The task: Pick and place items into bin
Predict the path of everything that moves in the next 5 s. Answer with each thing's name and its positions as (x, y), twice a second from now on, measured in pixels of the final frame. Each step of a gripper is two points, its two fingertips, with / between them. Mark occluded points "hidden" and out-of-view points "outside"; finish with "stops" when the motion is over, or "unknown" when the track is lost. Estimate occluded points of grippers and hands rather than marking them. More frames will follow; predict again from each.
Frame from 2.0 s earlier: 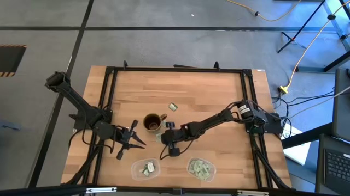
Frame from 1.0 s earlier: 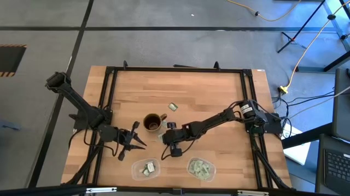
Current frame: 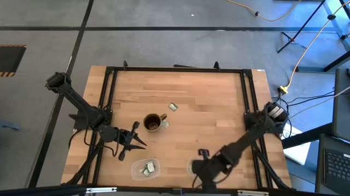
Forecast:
light green sachet: (165, 124) (165, 124) (165, 124) (165, 124) (165, 124) (165, 124) (165, 124) (165, 123) (166, 122) (167, 127) (186, 151)
robot's right gripper: (196, 173)/(196, 173) (201, 167)/(201, 167) (203, 172)/(203, 172) (202, 174)/(203, 171) (198, 166)/(198, 162) (176, 137)/(176, 133) (167, 129)/(167, 126) (167, 127)/(167, 124) (168, 125)/(168, 125) (171, 129)/(171, 128) (191, 155)/(191, 154)

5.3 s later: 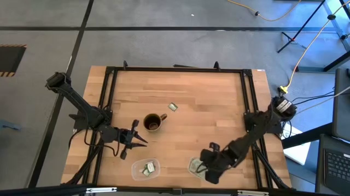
robot's right gripper: (203, 165)/(203, 165) (205, 166)/(205, 166) (203, 168)/(203, 168) (204, 172)/(205, 168) (202, 163)/(202, 159) (193, 133)/(193, 129) (182, 110)/(183, 106) (170, 106)/(171, 103) (174, 108)/(175, 105) (176, 109)/(177, 106) (177, 108)/(177, 108)

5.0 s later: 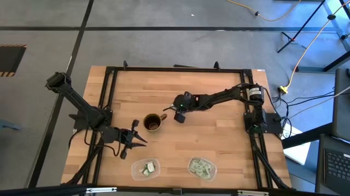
dark green and white tea packet: (174, 107) (176, 118) (176, 139) (172, 151) (172, 154) (172, 154) (170, 157) (150, 163) (148, 166) (147, 168) (148, 169)
robot's left gripper: (147, 143)/(146, 145) (147, 143)/(146, 145) (154, 141)/(153, 145) (168, 145)/(166, 150) (173, 149)/(172, 153) (173, 151)/(172, 153) (171, 154)/(171, 154) (155, 159)/(155, 160) (146, 166)/(146, 167) (145, 167)/(145, 167) (146, 169)/(146, 171)
robot's right gripper: (177, 108)/(177, 108) (177, 112)/(177, 112) (179, 138)/(179, 138) (175, 152)/(175, 152) (175, 153)/(175, 153) (175, 153)/(175, 153) (176, 154)/(175, 151) (182, 151)/(181, 146) stops

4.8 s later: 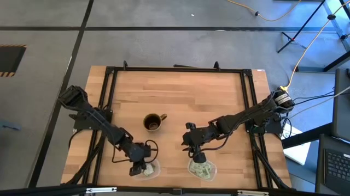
robot's left gripper: (145, 167)/(145, 169) (146, 167)/(145, 169) (150, 135)/(149, 137) (139, 109)/(138, 111) (134, 110)/(133, 112) (136, 110)/(136, 111) (139, 108)/(139, 109) stops
robot's right gripper: (183, 151)/(182, 146) (183, 151)/(182, 146) (194, 124)/(193, 119) (212, 110)/(212, 105) (216, 111)/(216, 107) stops

